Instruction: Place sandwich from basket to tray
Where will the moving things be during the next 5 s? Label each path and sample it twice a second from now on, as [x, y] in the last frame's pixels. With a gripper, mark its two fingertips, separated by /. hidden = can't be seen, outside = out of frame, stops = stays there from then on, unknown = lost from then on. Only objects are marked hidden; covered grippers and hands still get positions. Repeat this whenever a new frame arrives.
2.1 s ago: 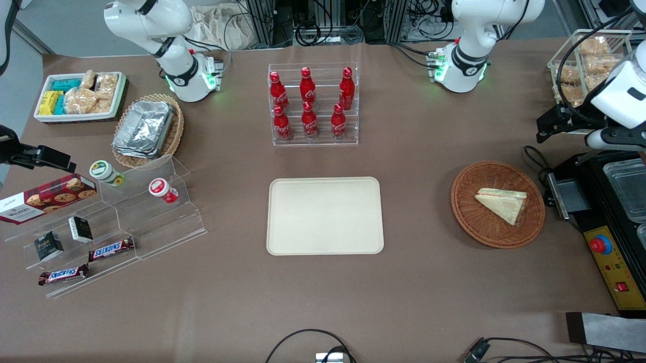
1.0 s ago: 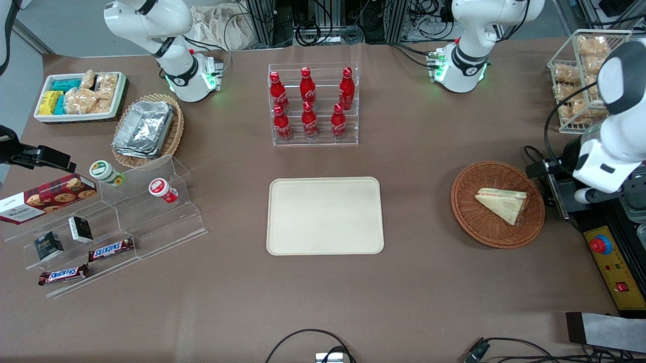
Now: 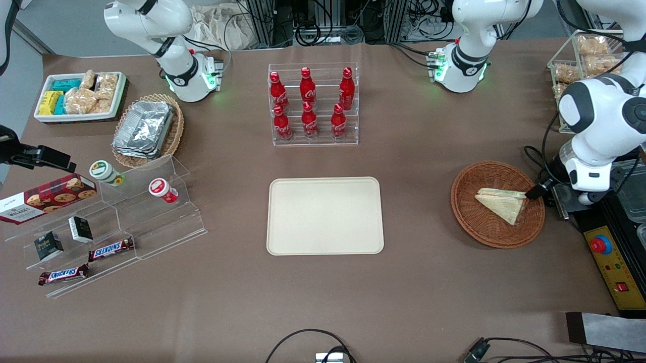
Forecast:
triangular sandwich: [504, 204] [504, 204] [503, 204] [502, 203] [501, 202] [499, 200] [495, 192] [463, 186] [428, 178] [405, 181] [383, 191]
gripper: [528, 196]/[547, 178] [519, 200]/[535, 182] [515, 204]/[528, 186] [513, 205]/[524, 188] [513, 202]/[518, 195] [514, 198]/[518, 195] [507, 193]/[511, 191] [471, 185]/[476, 184] [435, 175]/[441, 175] [410, 176]/[415, 176] [384, 186]/[389, 186]

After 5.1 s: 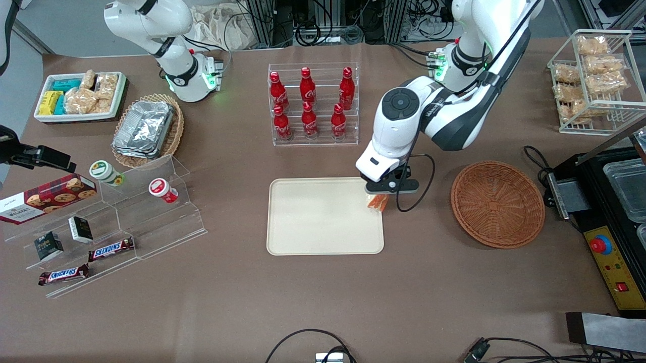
triangular sandwich: [378, 193] [371, 200] [363, 207] [354, 211] stops
gripper: [380, 187]/[385, 187] [368, 195]/[373, 195] [367, 205]/[371, 204] [357, 209]/[362, 209] [351, 210]/[356, 210] [350, 210]/[355, 209] [344, 214]/[364, 213] [358, 230]/[380, 225] [384, 235]/[414, 221] [407, 237]/[438, 222] [466, 218]/[503, 209]

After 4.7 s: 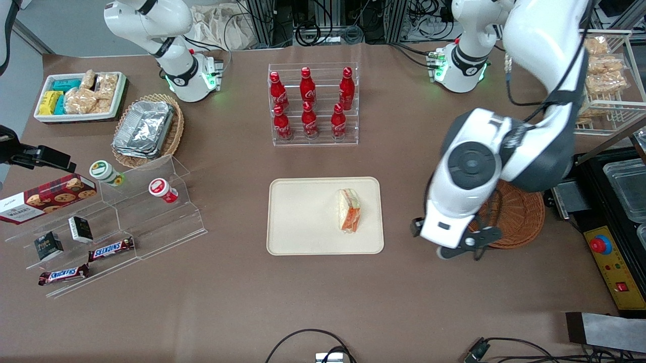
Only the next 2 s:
gripper: [423, 232]/[456, 219] [482, 208]/[521, 202] [525, 167]/[569, 167] [535, 143]/[581, 143] [530, 143]/[574, 144]

